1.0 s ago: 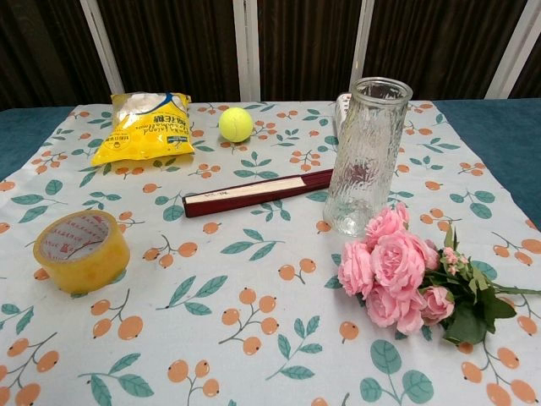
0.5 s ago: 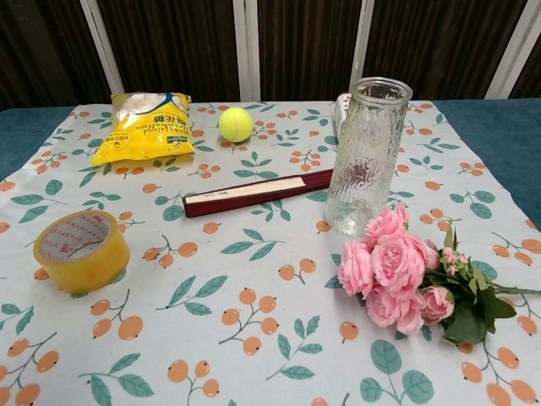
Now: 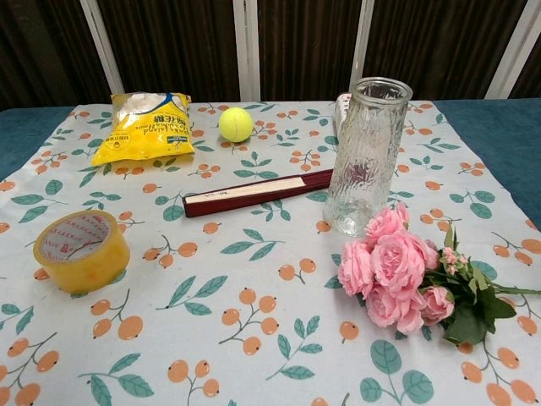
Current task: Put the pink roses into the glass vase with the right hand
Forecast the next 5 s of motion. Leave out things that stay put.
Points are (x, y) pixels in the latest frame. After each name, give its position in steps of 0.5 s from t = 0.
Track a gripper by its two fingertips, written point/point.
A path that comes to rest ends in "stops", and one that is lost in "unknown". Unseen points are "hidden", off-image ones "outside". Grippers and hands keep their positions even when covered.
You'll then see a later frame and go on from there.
pink rose bouquet: (424, 280) (424, 280) (423, 282) (411, 287) (434, 227) (495, 34) hidden hidden (462, 0) (404, 0) (385, 0)
orange-tipped robot gripper: outside (465, 164)/(525, 258) (385, 204)/(444, 302) (380, 239)/(410, 301) (406, 169)/(435, 233) (486, 0)/(511, 16) outside outside outside outside outside

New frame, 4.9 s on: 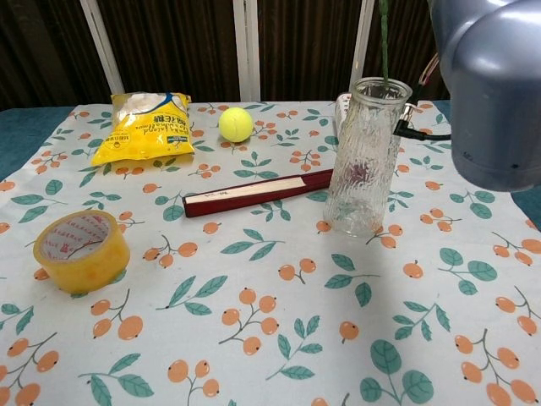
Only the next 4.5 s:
pink rose bouquet: (385, 0) (386, 0) (404, 0) (410, 12) (399, 47) (387, 61) (381, 64) (382, 66) (403, 62) (406, 58)
orange-tipped robot gripper: outside outside outside outside (418, 0)/(407, 0) (402, 0)/(389, 6) (394, 0)/(372, 8) (416, 0)/(381, 32) (457, 30)/(422, 65) outside

